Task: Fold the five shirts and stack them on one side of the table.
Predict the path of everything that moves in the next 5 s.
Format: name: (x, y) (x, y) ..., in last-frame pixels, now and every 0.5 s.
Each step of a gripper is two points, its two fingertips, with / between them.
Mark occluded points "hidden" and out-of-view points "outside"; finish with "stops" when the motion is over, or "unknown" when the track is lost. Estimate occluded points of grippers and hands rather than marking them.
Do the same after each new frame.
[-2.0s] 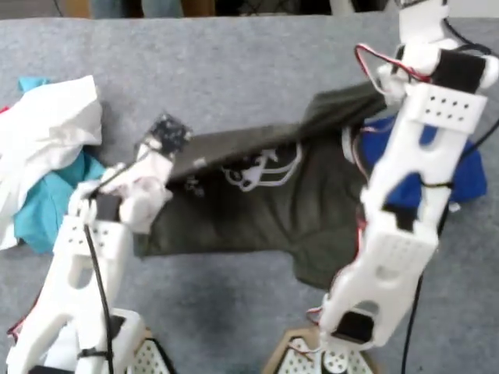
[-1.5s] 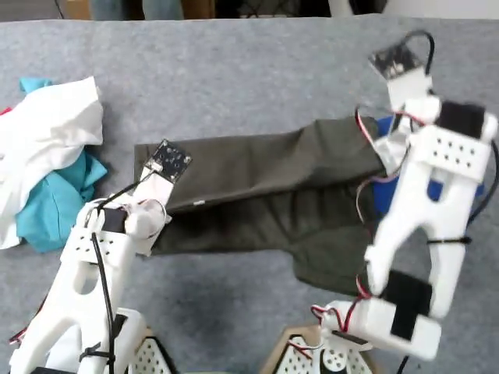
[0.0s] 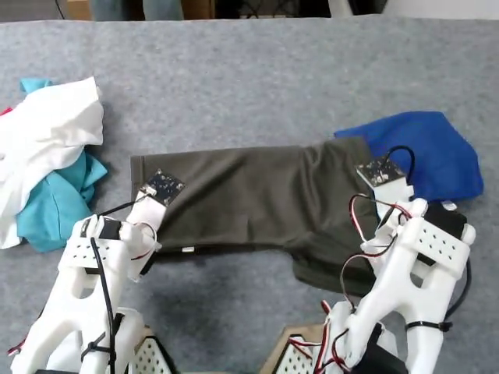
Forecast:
left gripper: (151, 247)/(154, 249) (150, 247)/(154, 250) (145, 245)/(155, 256) (133, 232)/(143, 242) (135, 209)/(150, 216) (140, 210)/(155, 216) (140, 210)/(155, 216) (140, 210)/(155, 216) (136, 180)/(152, 183) (130, 193)/(147, 196) (126, 204)/(143, 207)
right gripper: (378, 254)/(374, 256) (382, 259)/(378, 261) (384, 258)/(372, 264) (355, 231)/(339, 238) (335, 255)/(321, 261) (339, 270)/(325, 278) (347, 258)/(333, 268) (343, 277)/(333, 284) (366, 217)/(355, 225) stops

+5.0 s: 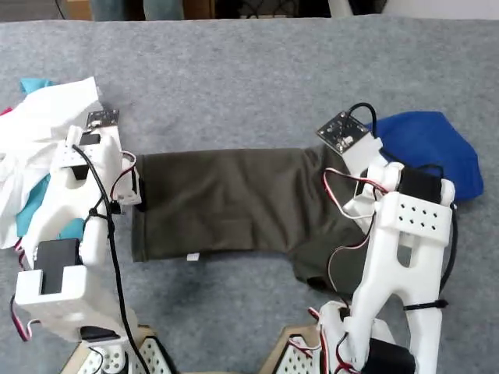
dark olive T-shirt: (263, 210) (263, 210) (263, 210) (252, 210) (238, 210) (232, 210) stops
left gripper: (126, 205)/(143, 207) (132, 197)/(149, 198) (133, 201)/(150, 201) (117, 202)/(133, 201) (106, 202)/(122, 200) (103, 193)/(120, 191) (106, 178)/(121, 175) (100, 170)/(117, 167) (110, 207)/(126, 207) (115, 218)/(130, 218) (116, 217)/(131, 218)
right gripper: (364, 216)/(353, 224) (363, 218)/(352, 226) (363, 219)/(352, 227) (363, 219)/(352, 227) (355, 209)/(344, 216) (345, 198)/(335, 205) (336, 190)/(327, 195) (338, 175)/(329, 180) (320, 230)/(315, 238) (311, 260)/(309, 271) (306, 272)/(304, 286)

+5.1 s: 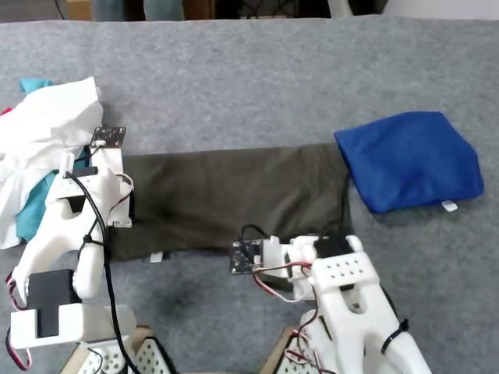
dark olive T-shirt: (232, 210) (232, 210) (227, 203) (223, 198) stops
right gripper: (305, 274)/(302, 289) (304, 279)/(302, 284) (298, 233)/(297, 238) (292, 195)/(291, 200) (285, 187)/(282, 194) (286, 177)/(278, 191) (292, 191)/(283, 203) (302, 182)/(292, 192) (306, 180)/(296, 189) (304, 175)/(294, 184) (302, 162)/(293, 171)

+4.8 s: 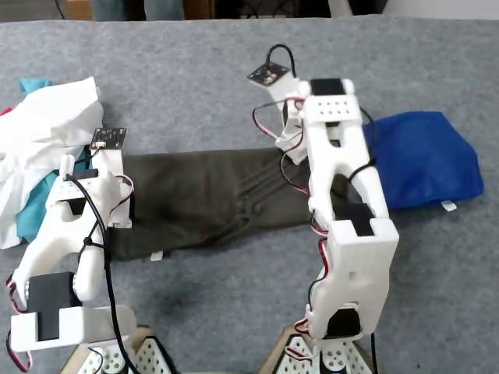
left gripper: (116, 218)/(131, 219) (116, 218)/(131, 219) (116, 218)/(131, 219) (105, 202)/(123, 201) (100, 212)/(119, 210) (95, 212)/(113, 210) (73, 208)/(91, 203) (41, 200)/(58, 193) (22, 196)/(39, 187) (57, 203)/(74, 197) (91, 211)/(109, 208)
right gripper: (302, 158)/(293, 167) (302, 168)/(293, 176) (302, 178)/(293, 186) (317, 132)/(306, 140) (320, 146)/(308, 155) (321, 142)/(310, 151) (323, 139)/(311, 148) (325, 138)/(313, 147) (327, 137)/(315, 146) (331, 136)/(320, 145) (336, 136)/(324, 144)

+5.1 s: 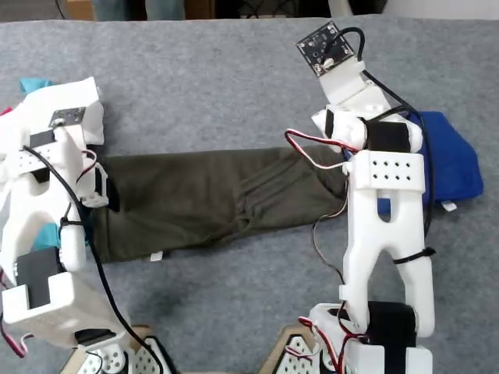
dark olive T-shirt: (223, 198) (223, 198) (224, 198) (228, 197) (241, 194) (266, 191) (280, 189) stops
left gripper: (97, 213)/(116, 210) (99, 223)/(117, 220) (110, 221)/(122, 219) (130, 209)/(136, 209) (173, 188)/(177, 190) (253, 182)/(257, 184) (305, 183)/(309, 186) (315, 183)/(320, 187) (287, 145)/(302, 154) (200, 139)/(218, 135) (172, 175)/(189, 174)
right gripper: (337, 136)/(325, 144) (337, 136)/(325, 144) (340, 135)/(328, 143) (373, 142)/(361, 148) (452, 164)/(440, 165) (483, 185)/(472, 185) (496, 195)/(486, 194) (496, 195)/(486, 194) (486, 195)/(475, 194) (331, 164)/(320, 172) (301, 168)/(291, 176)

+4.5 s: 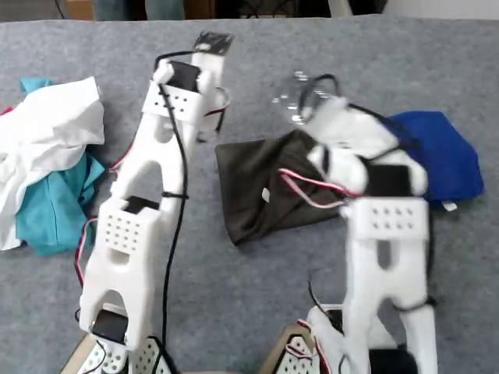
dark olive T-shirt: (281, 186) (281, 186) (281, 186) (281, 186) (284, 185) (285, 187) (285, 187) (285, 187) (285, 188) (292, 191) (292, 191)
left gripper: (200, 139)/(218, 135) (172, 175)/(189, 174) (145, 210)/(160, 213) (146, 210)/(161, 213) (146, 210)/(160, 213) (145, 210)/(160, 213) (144, 210)/(159, 213) (143, 210)/(158, 213) (143, 210)/(158, 213) (160, 192)/(175, 196) (231, 170)/(245, 176)
right gripper: (331, 164)/(320, 172) (301, 168)/(291, 176) (271, 173)/(263, 181) (300, 191)/(291, 196) (344, 185)/(335, 189) (298, 158)/(288, 165) (336, 185)/(325, 189) (373, 211)/(363, 213) (330, 205)/(319, 211) (338, 211)/(327, 217) (345, 182)/(332, 187)

